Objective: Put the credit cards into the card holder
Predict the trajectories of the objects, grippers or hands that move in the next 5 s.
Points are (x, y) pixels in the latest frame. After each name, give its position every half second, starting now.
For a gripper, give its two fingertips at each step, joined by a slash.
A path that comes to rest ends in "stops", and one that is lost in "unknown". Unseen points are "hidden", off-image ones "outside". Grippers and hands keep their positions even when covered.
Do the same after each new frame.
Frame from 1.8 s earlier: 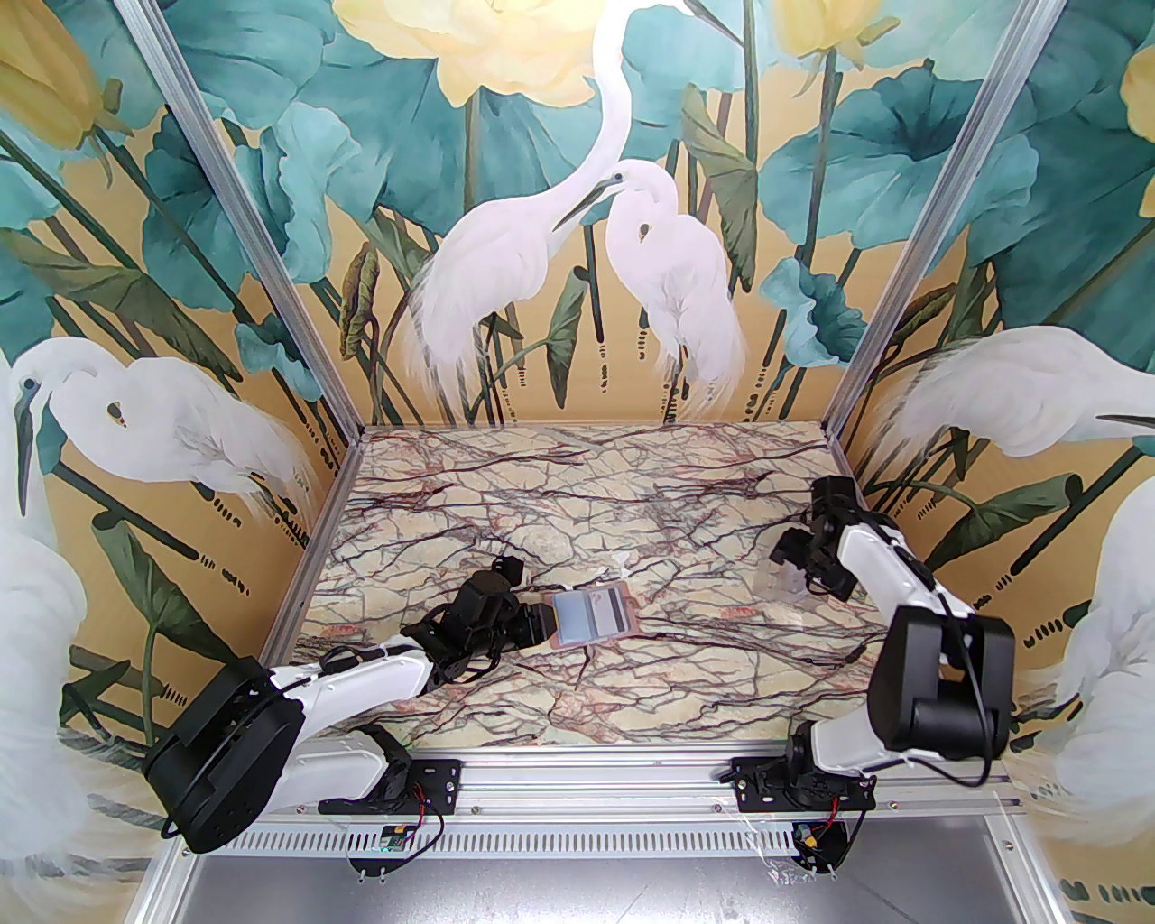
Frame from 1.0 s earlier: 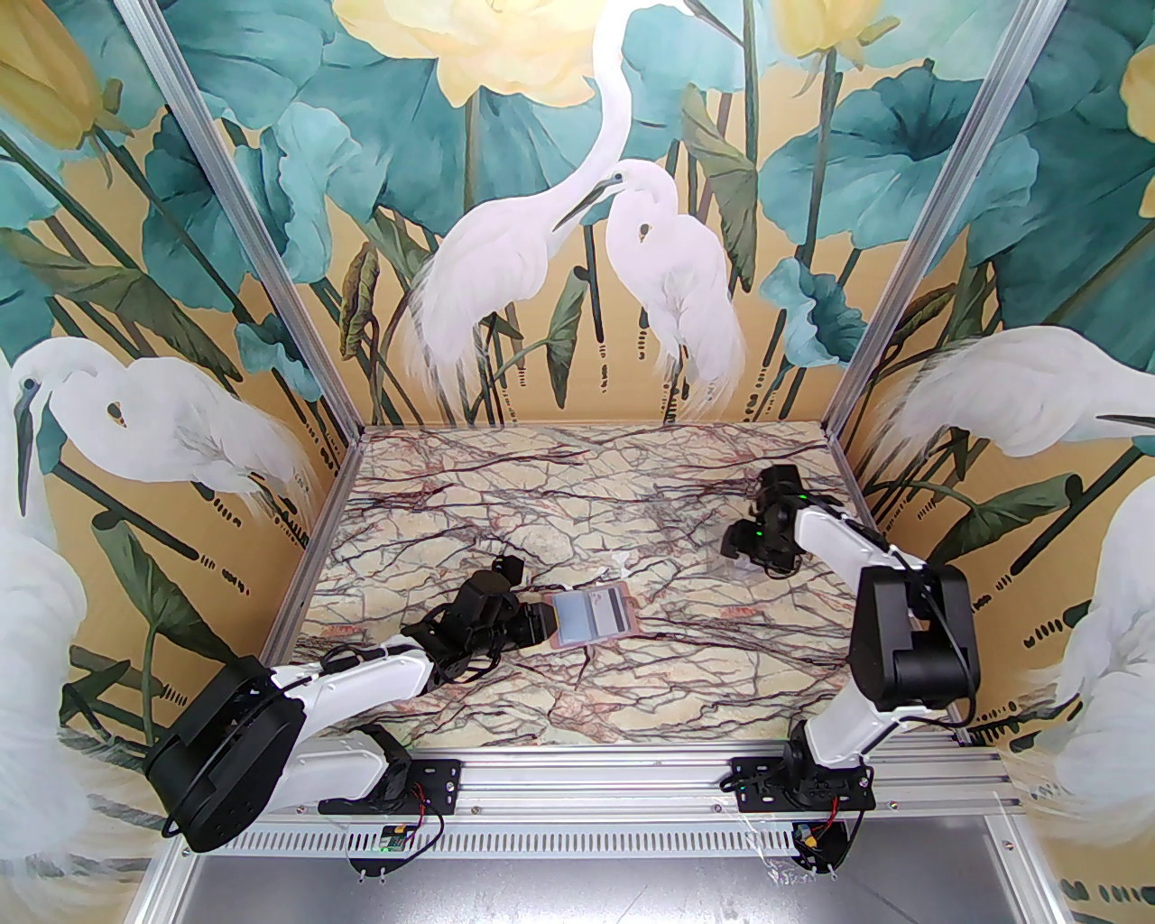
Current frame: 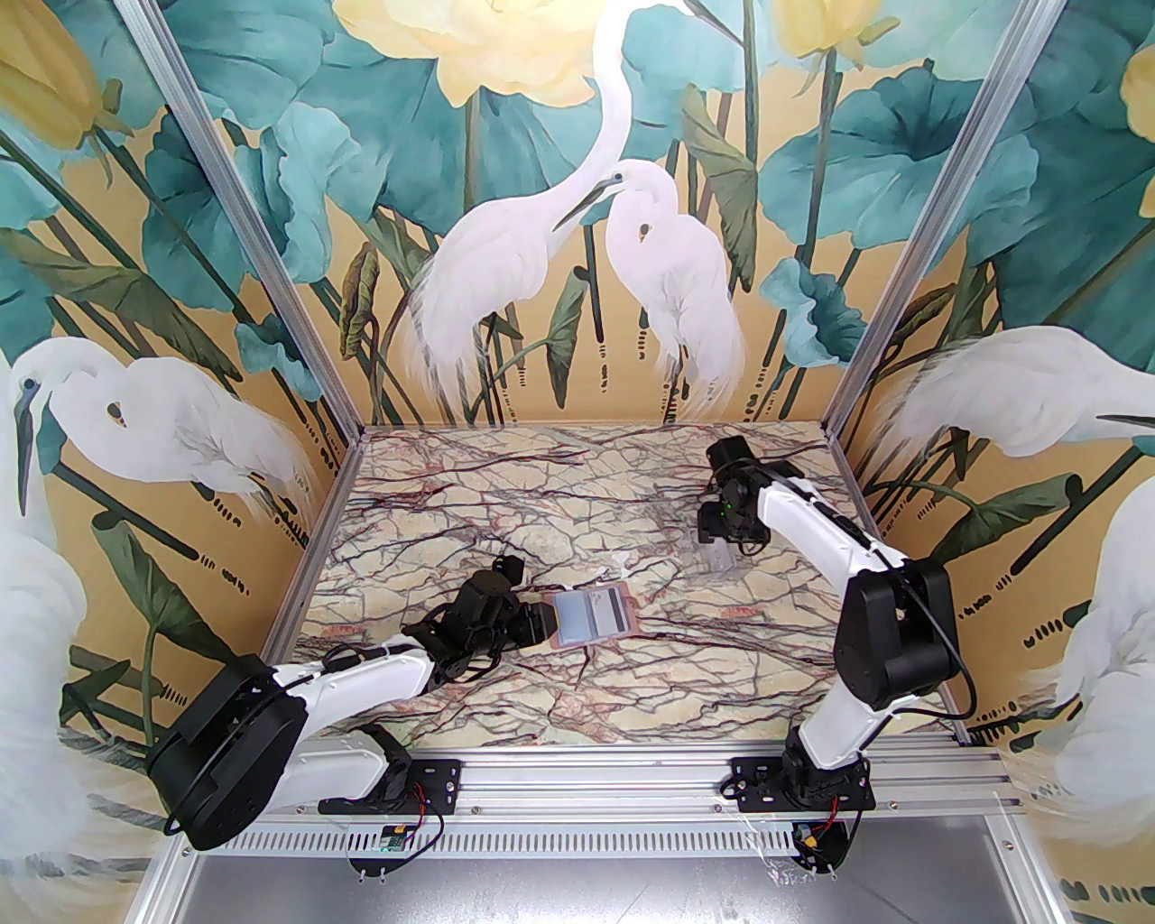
black credit card: (707, 529) (710, 538) (712, 542) (713, 543) (715, 543) (720, 543) (727, 547) (733, 548) stops
right gripper: (704, 532)/(706, 522) (708, 541)/(709, 531) (710, 546)/(712, 535) (712, 547)/(713, 536) (713, 547)/(715, 536) (718, 543)/(720, 532) (722, 545)/(725, 534) (725, 544)/(734, 535) (727, 542)/(741, 535) (722, 540)/(732, 528) (696, 551)/(698, 534)

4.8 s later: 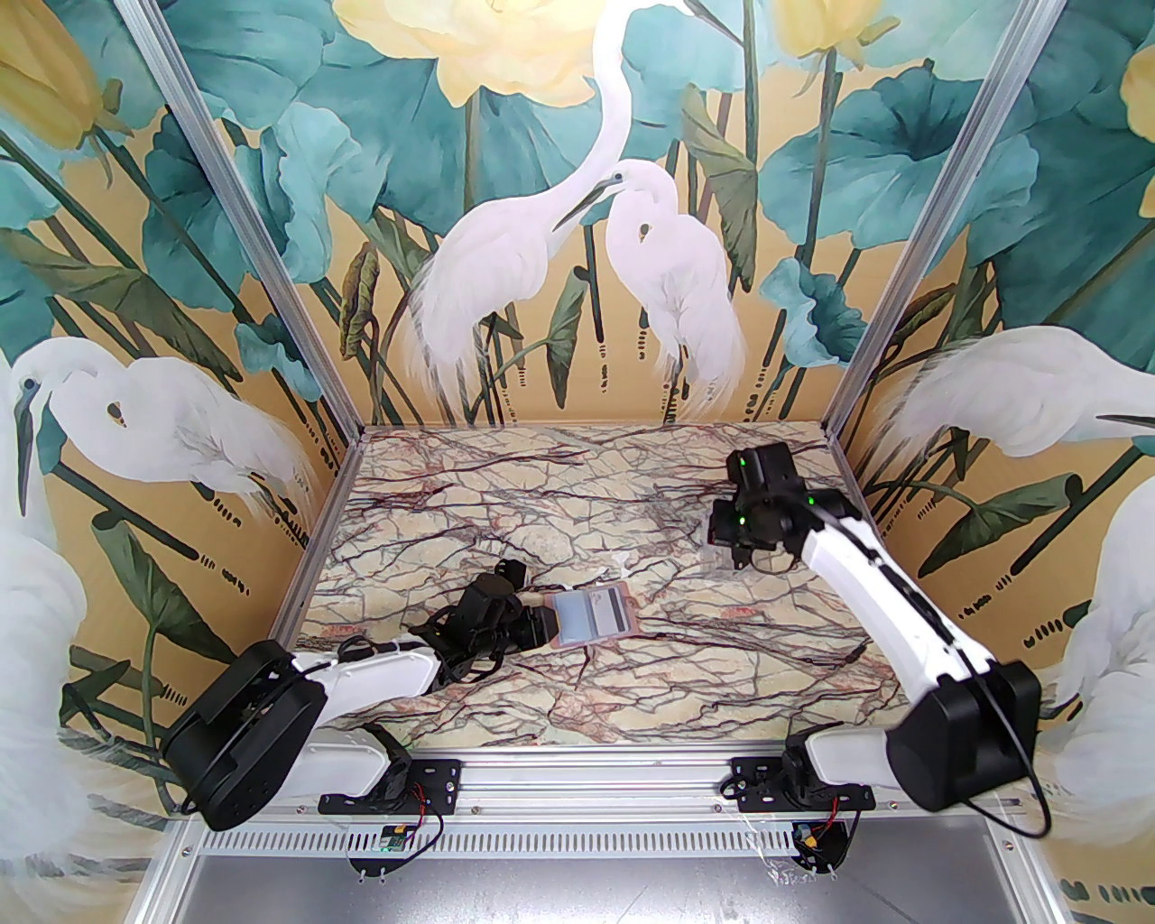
right gripper: (715, 540)/(716, 522) (669, 567)/(670, 552) (623, 595)/(623, 582) (605, 607)/(605, 595) stops

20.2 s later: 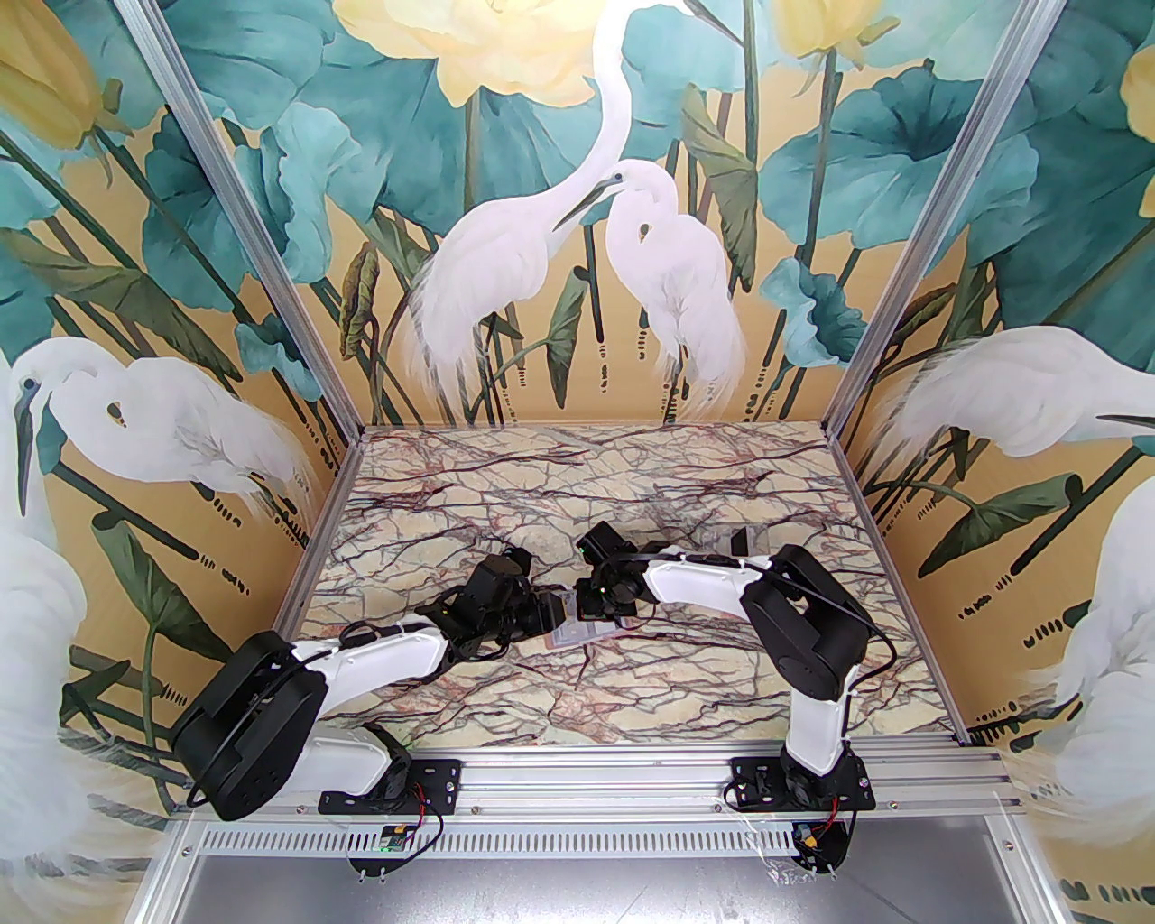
left gripper: (565, 617)/(563, 606) (567, 617)/(565, 606) (568, 615)/(567, 605) (570, 614)/(568, 603) (575, 611)/(573, 600) (579, 608)/(578, 597) (587, 603)/(586, 592) (598, 598)/(596, 587) (603, 596)/(601, 585) (584, 605)/(582, 595) (565, 615)/(563, 604)
right gripper: (583, 612)/(583, 601) (583, 612)/(583, 601) (583, 612)/(583, 601) (583, 612)/(583, 601) (585, 605)/(585, 594) (587, 598)/(587, 587) (598, 593)/(599, 582) (615, 588)/(616, 577) (625, 587)/(626, 576) (607, 600)/(608, 589) (590, 613)/(590, 602)

